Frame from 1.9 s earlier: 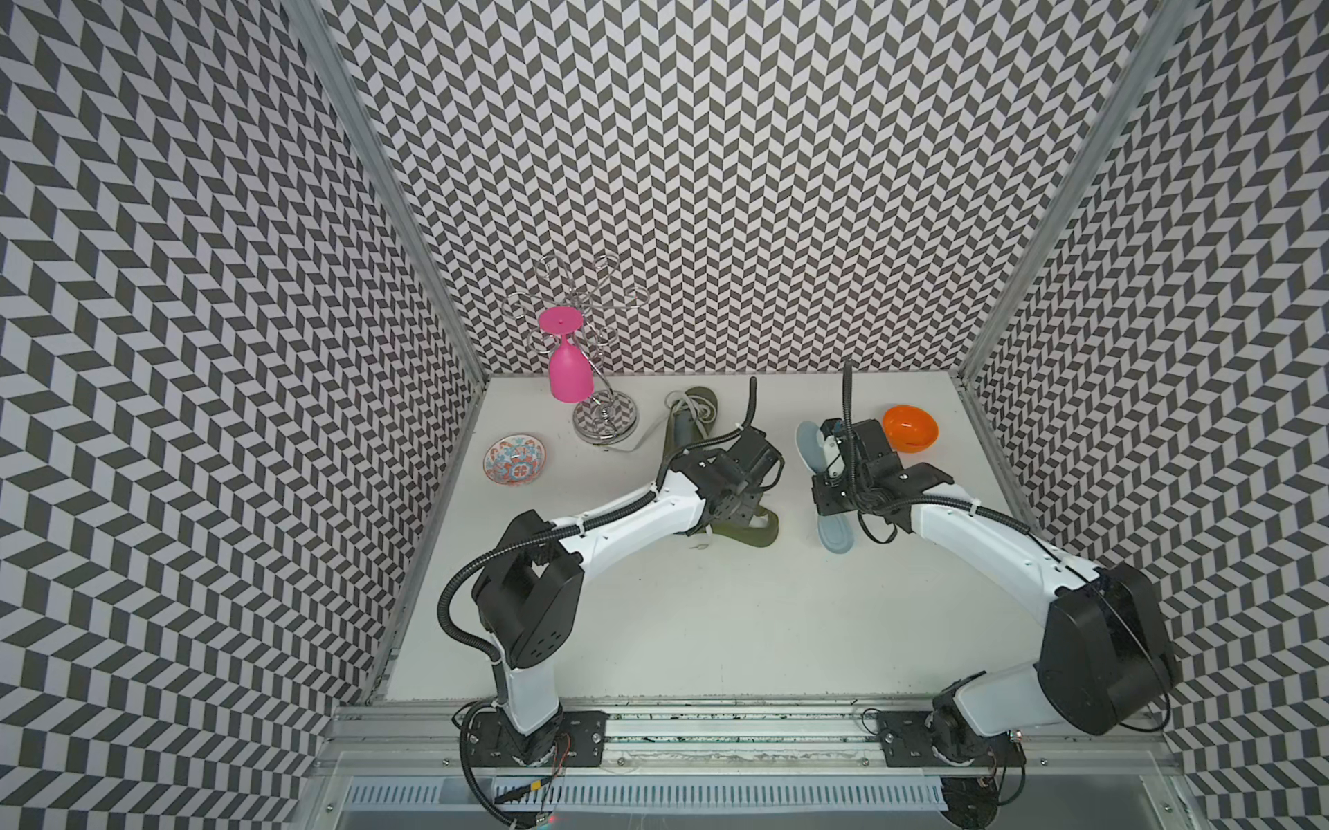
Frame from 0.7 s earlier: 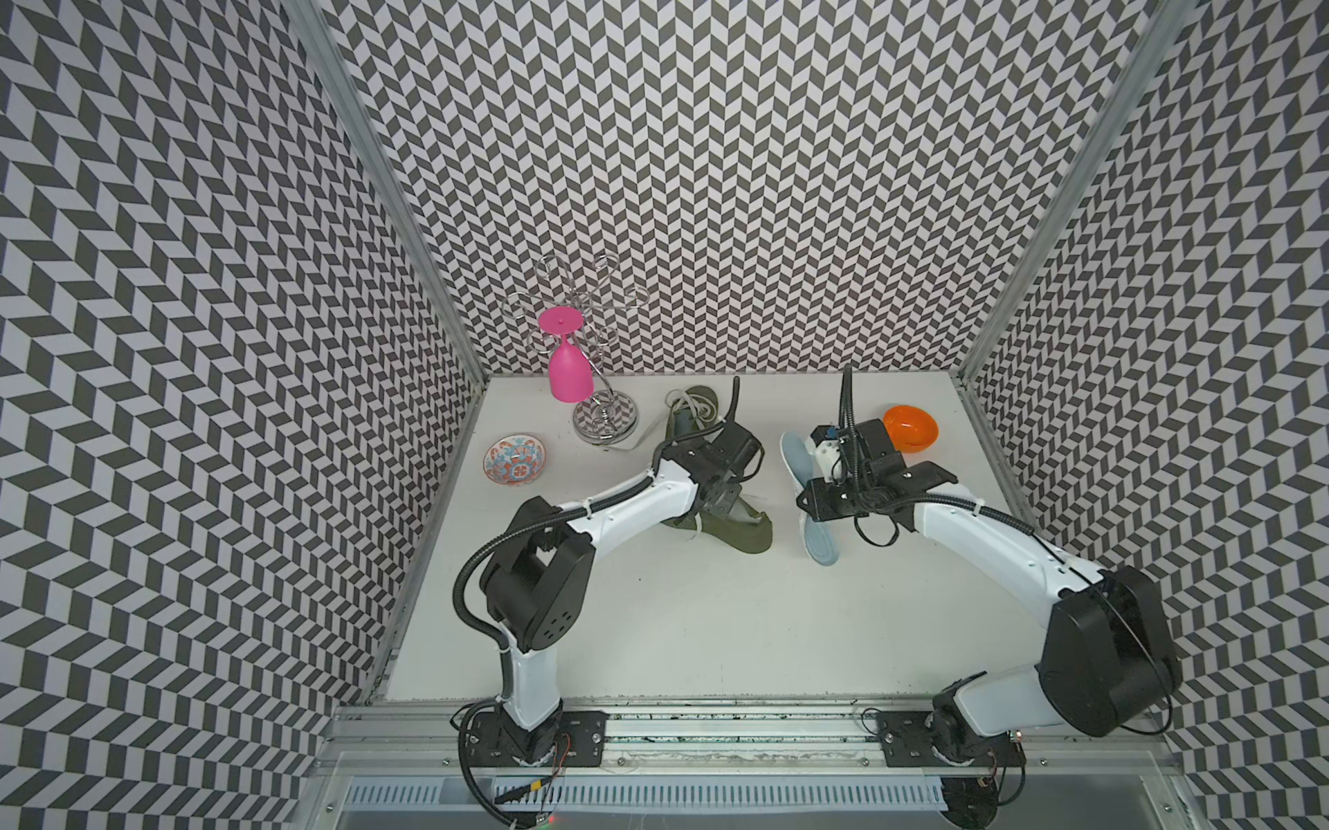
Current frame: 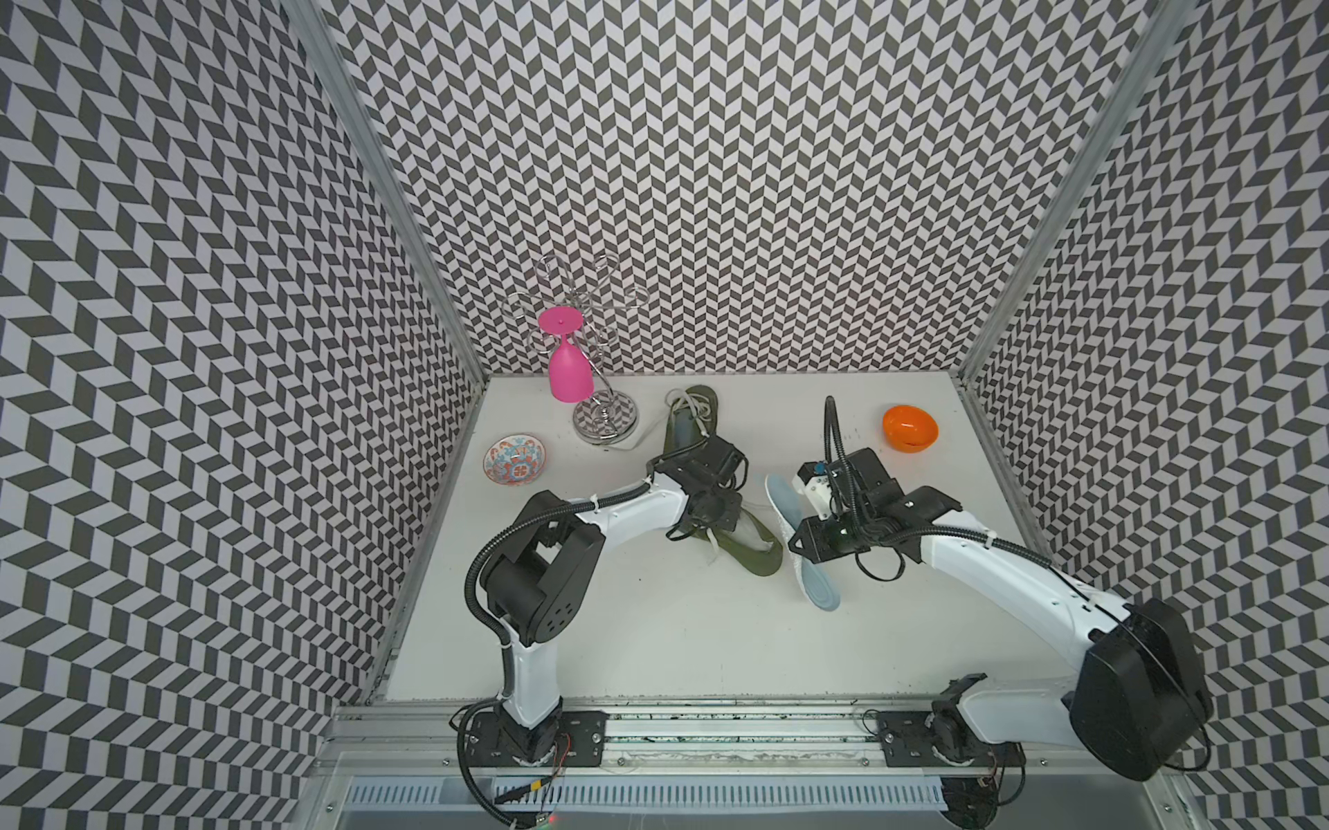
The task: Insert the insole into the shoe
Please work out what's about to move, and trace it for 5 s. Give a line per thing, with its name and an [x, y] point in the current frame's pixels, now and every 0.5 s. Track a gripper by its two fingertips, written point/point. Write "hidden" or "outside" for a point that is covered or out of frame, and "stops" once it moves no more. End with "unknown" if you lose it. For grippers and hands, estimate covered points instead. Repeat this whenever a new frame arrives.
light blue insole: [802, 542] [792, 566] [787, 575] [784, 577] [786, 565] [786, 573] [779, 582] [769, 569] stops
olive green shoe: [733, 529] [733, 535] [737, 541] [738, 542] [739, 538] [739, 538] [739, 542] [739, 546] [735, 544] [735, 554] [738, 558]
robot's right gripper: [789, 548]/[797, 546] [779, 580]/[786, 577] [774, 582]/[780, 580] [775, 589]/[780, 587] [778, 576]/[784, 574] [779, 580]/[784, 577] [779, 594]/[785, 590] [769, 568]/[775, 564] [752, 562]/[758, 559] [761, 574]/[766, 571] [764, 576]/[770, 573]

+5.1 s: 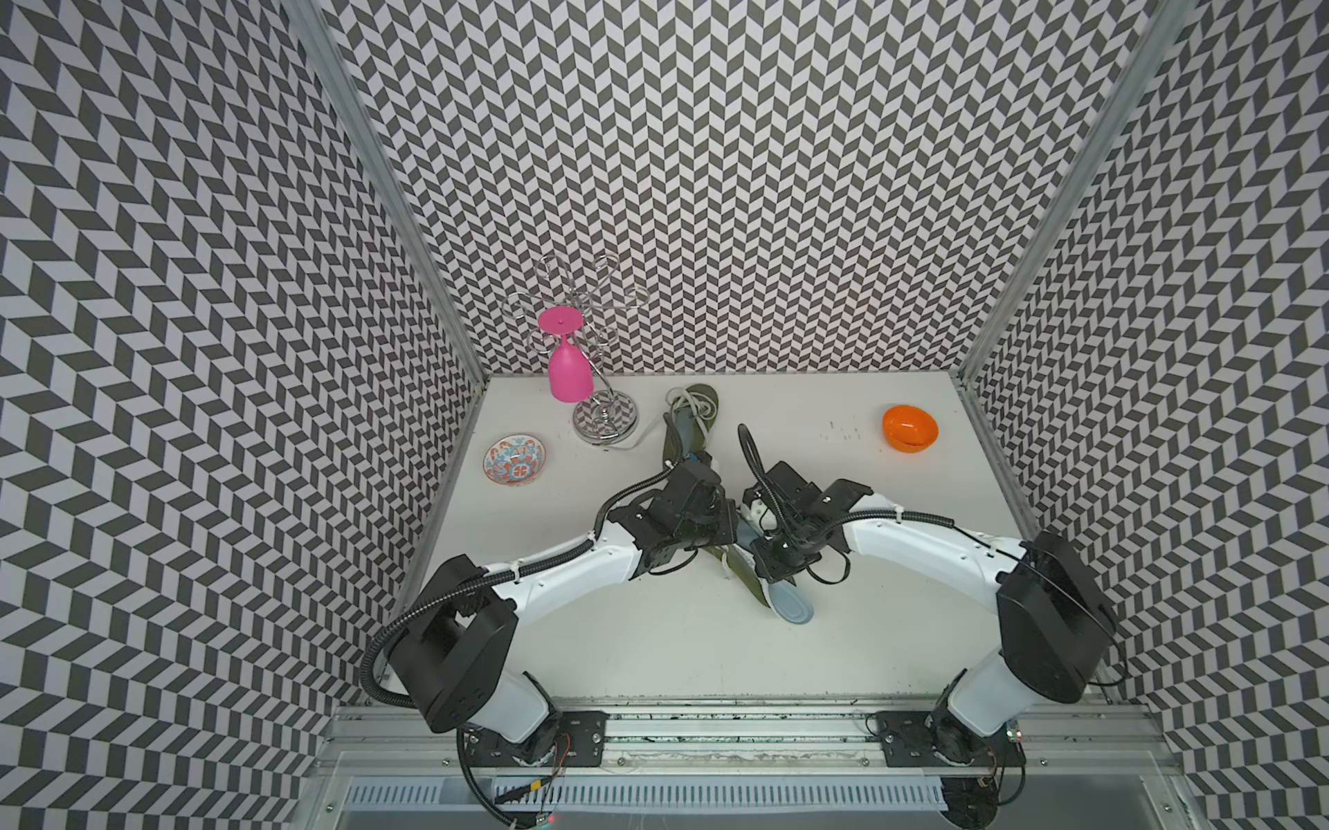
light blue insole: [766, 569] [763, 566] [759, 563] [758, 559] [754, 552] [750, 544] [750, 539] [748, 537] [744, 535] stops
robot's right gripper: [758, 572]/[764, 569] [737, 568]/[771, 552] [779, 552]/[814, 548] [782, 579]/[810, 595] [785, 574]/[791, 580] [786, 544]/[788, 545] [774, 541]/[776, 541] [775, 534]/[777, 533] [780, 541]/[782, 541] [778, 537]/[783, 535] [763, 541]/[794, 530]

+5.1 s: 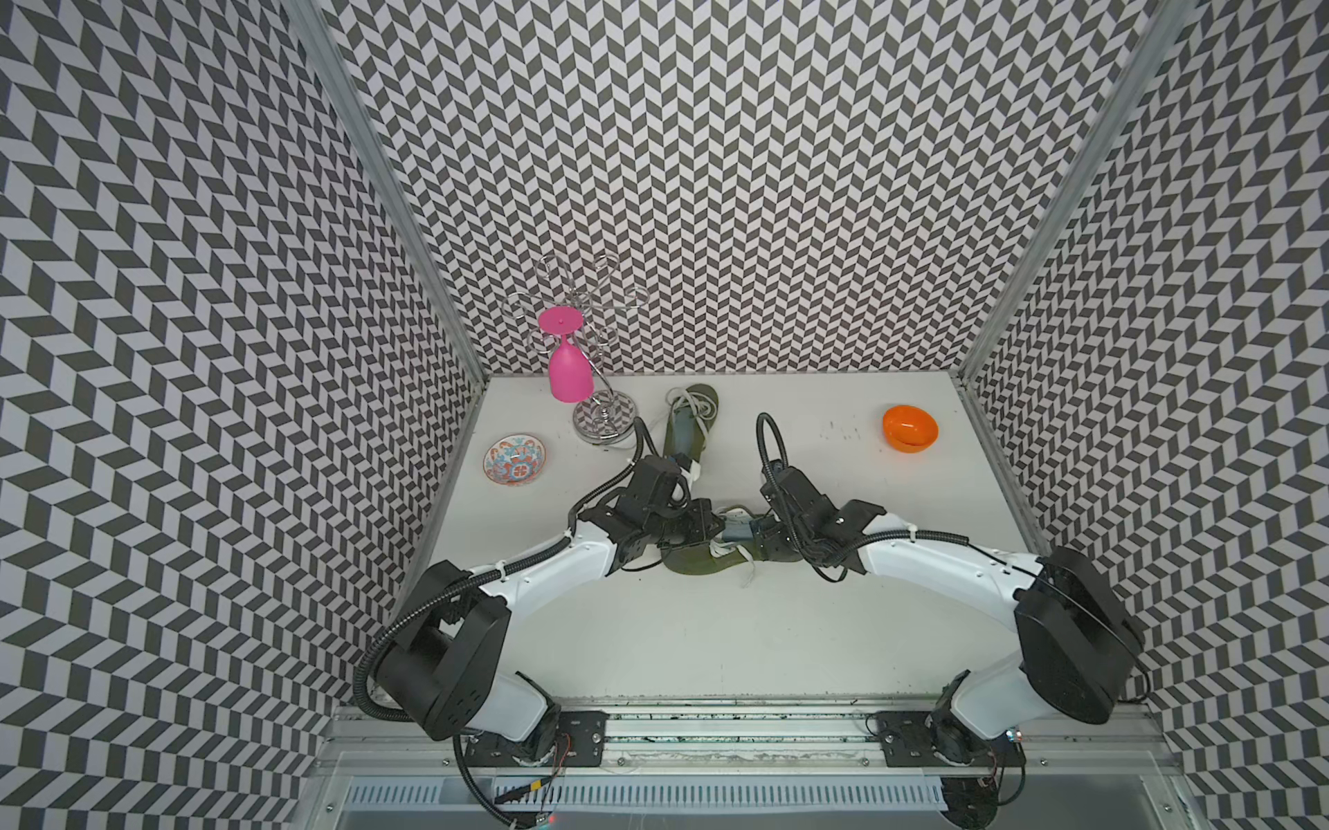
light blue insole: [733, 537] [735, 543] [738, 547] [751, 550] [765, 558] [772, 552] [763, 506] [746, 462] [739, 447] stops
olive green shoe: [729, 546] [726, 551] [726, 554] [740, 555] [753, 559] [764, 551] [759, 502] [743, 459] [737, 445] stops
robot's left gripper: [723, 526]/[724, 526] [719, 528]/[720, 527] [716, 529]/[717, 529] [728, 529]/[729, 529] [752, 524]/[753, 524] [755, 503]/[769, 507] [680, 456]/[702, 453] [647, 465]/[669, 459] stops
robot's right gripper: [757, 532]/[796, 520] [768, 536]/[808, 525] [784, 550]/[820, 543] [764, 531]/[799, 524] [758, 547]/[784, 536] [783, 547]/[784, 547] [788, 508]/[789, 508] [759, 466]/[760, 467] [754, 433]/[760, 436] [754, 428]/[757, 430] [754, 421]/[758, 424]

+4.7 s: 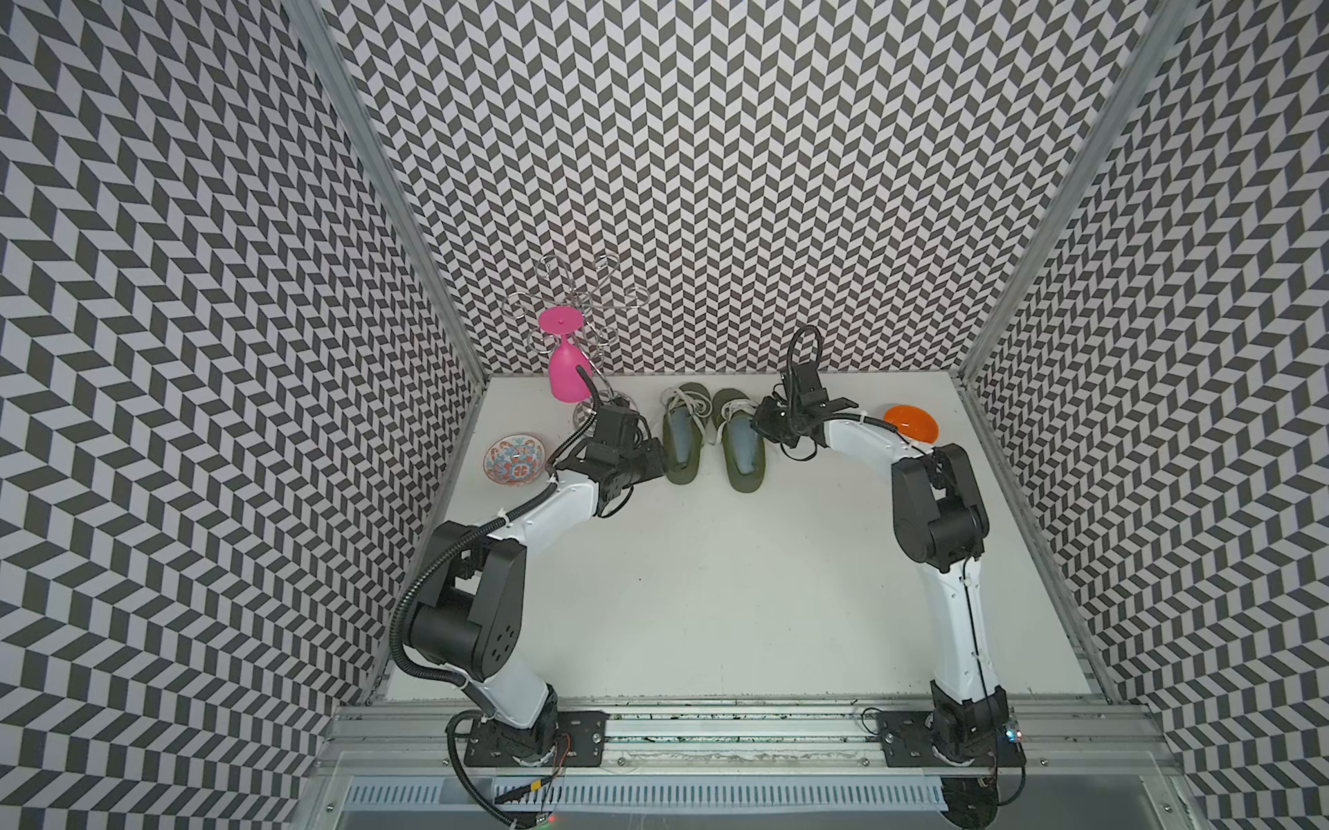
robot's left gripper: [644, 460]/[666, 454] [639, 463]/[662, 456] [584, 472]/[634, 470] [517, 502]/[569, 492] [526, 485]/[577, 479] stops
robot's right gripper: [755, 422]/[758, 424] [755, 436]/[773, 447] [812, 429]/[857, 437] [875, 485]/[926, 491] [872, 478]/[923, 479] [871, 473]/[922, 472] [876, 485]/[927, 483] [871, 487]/[922, 483] [866, 474]/[916, 468] stops

